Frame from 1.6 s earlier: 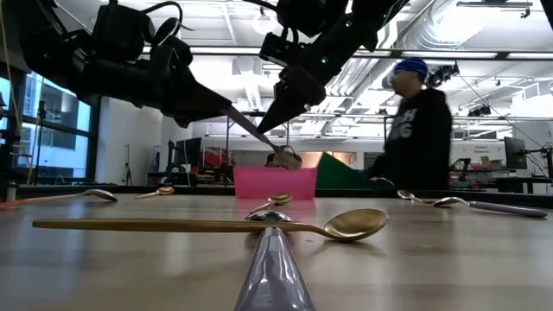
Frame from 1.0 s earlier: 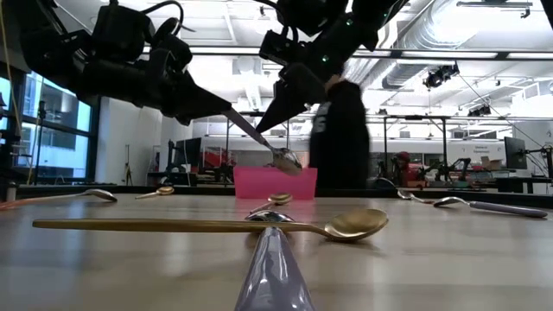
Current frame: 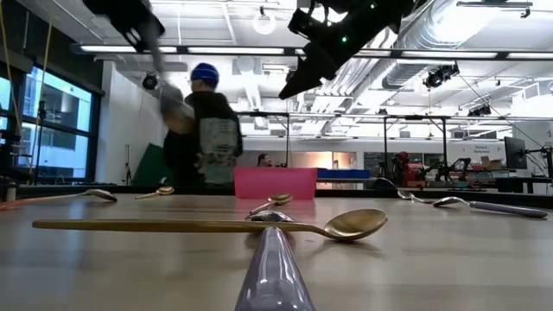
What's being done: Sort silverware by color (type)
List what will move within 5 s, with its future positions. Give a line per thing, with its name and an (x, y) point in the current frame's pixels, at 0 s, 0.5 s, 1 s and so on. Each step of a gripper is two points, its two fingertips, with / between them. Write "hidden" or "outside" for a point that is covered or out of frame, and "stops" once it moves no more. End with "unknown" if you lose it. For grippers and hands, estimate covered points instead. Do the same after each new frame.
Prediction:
robot's left gripper: (153, 25)/(152, 23) outside outside outside outside outside (190, 55)/(190, 55) (227, 85)/(227, 85) (214, 119)/(214, 119) (209, 127)/(209, 127) (209, 129)/(209, 129)
robot's right gripper: (281, 96)/(281, 96) (281, 100)/(281, 100) (281, 101)/(281, 101) (282, 101)/(282, 101) (283, 103)/(283, 103) (266, 91)/(266, 91) (275, 93)/(275, 93) (278, 98)/(278, 98) (278, 98)/(278, 98) (279, 99)/(279, 99) (281, 110)/(285, 112)

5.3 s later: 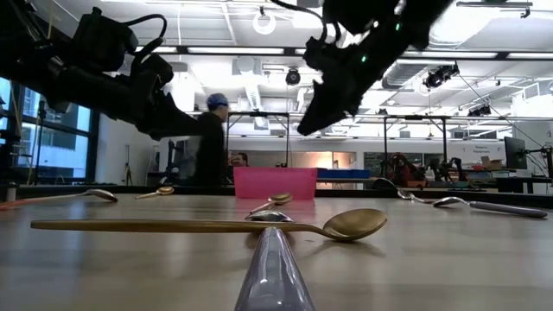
long gold spoon: (220, 225) (220, 225) (220, 225) (220, 225) (217, 226) (225, 183) (252, 124) (270, 139) (278, 157) hidden hidden
robot's left gripper: (208, 132)/(208, 132) (206, 137)/(206, 137) (204, 141)/(204, 141) (201, 145)/(201, 145) stops
robot's right gripper: (296, 131)/(300, 132) (315, 94)/(313, 109) (319, 99)/(311, 125) (311, 203)/(299, 203) (319, 257)/(313, 250) (317, 245)/(317, 245) (298, 134)/(298, 134) (285, 145)/(285, 145) (289, 156)/(289, 156) (289, 169)/(289, 169) (289, 169)/(290, 169)

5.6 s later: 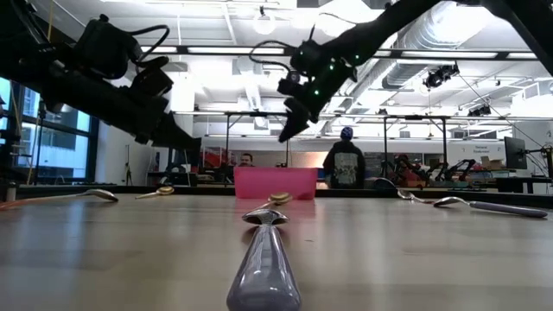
gray-handled silver spoon: (492, 207) (492, 207) (492, 207) (492, 207) (492, 207) (492, 207) (492, 207) (440, 172) (376, 128) (312, 84) (293, 36)
robot's left gripper: (200, 147)/(200, 147) (202, 146)/(202, 146) (203, 143)/(203, 143) (203, 144)/(203, 144) (203, 144)/(203, 144) (203, 144)/(203, 144) (203, 144)/(203, 144) (203, 144)/(203, 144) (205, 138)/(205, 138) (212, 108)/(211, 106) (242, 48)/(239, 35)
robot's right gripper: (280, 140)/(280, 140) (266, 137)/(266, 137) (313, 114)/(313, 114) (366, 148)/(371, 149) (440, 188)/(455, 187) (452, 189)/(466, 187) (453, 191)/(467, 190) (450, 212)/(461, 210) (392, 185)/(392, 185) (298, 89)/(298, 89) (284, 10)/(284, 10)

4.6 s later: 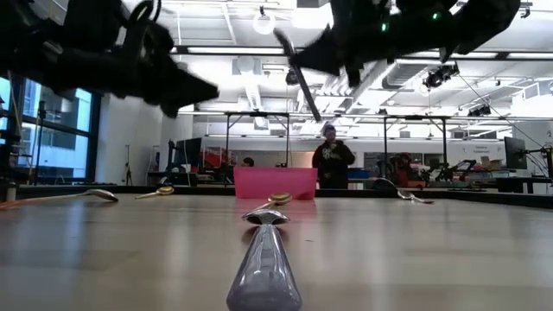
gray-handled silver spoon: (299, 75) (291, 35) (280, 29) (286, 35) (270, 47) (188, 54) (79, 27) (15, 59) hidden hidden hidden
robot's left gripper: (219, 95)/(217, 91) (249, 43)/(247, 30) (288, 32)/(289, 18) (296, 22)/(297, 16) (286, 40)/(287, 38) (210, 68)/(210, 66) (55, 35)/(53, 30) outside outside outside outside
robot's right gripper: (290, 66)/(290, 66) (285, 4)/(285, 4) outside outside (280, 6)/(281, 8) (289, 66)/(290, 67) (294, 82)/(294, 82) (301, 97)/(301, 97) stops

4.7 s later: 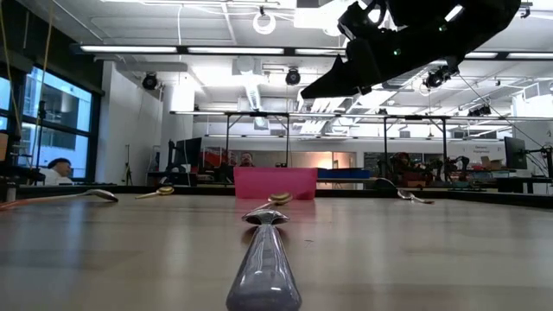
red-handled silver spoon: (55, 198) (55, 198) (55, 198) (55, 198) (55, 198) (55, 198) (55, 198) (55, 198) (59, 197) (69, 196) (174, 142)
robot's left gripper: outside (10, 46)/outside (156, 122)/(157, 119) (227, 141)/(229, 136) (219, 154)/(219, 153) (211, 166)/(212, 164) (200, 171)/(201, 169) (111, 154)/(112, 153) (78, 185)/(87, 186) (87, 203)/(90, 203) (206, 128)/(206, 128)
robot's right gripper: (301, 95)/(301, 95) (301, 95)/(301, 95) (301, 95)/(301, 95) (311, 118)/(312, 118) (323, 151)/(331, 154) (350, 170)/(358, 171) (375, 181)/(384, 180) (344, 166)/(346, 167) (339, 164)/(341, 165) (339, 164)/(341, 164) (326, 149)/(328, 150)

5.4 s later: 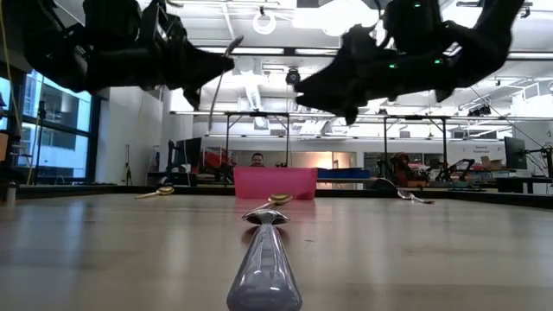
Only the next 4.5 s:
red-handled silver spoon: (221, 80) (241, 62) (248, 64) (273, 61) (317, 52) hidden hidden hidden hidden hidden
robot's left gripper: (233, 66)/(233, 66) (251, 45)/(251, 45) (252, 42)/(252, 40) (254, 55)/(251, 47) (255, 68)/(251, 60) (255, 73)/(252, 65) (255, 75)/(252, 67) (255, 76)/(252, 69) (253, 93)/(251, 87) (240, 95)/(238, 88)
robot's right gripper: (295, 90)/(297, 99) (238, 71)/(243, 86) (229, 65)/(230, 67) (251, 67)/(251, 67) (321, 36)/(321, 36) (505, 17)/(505, 17) outside outside outside outside

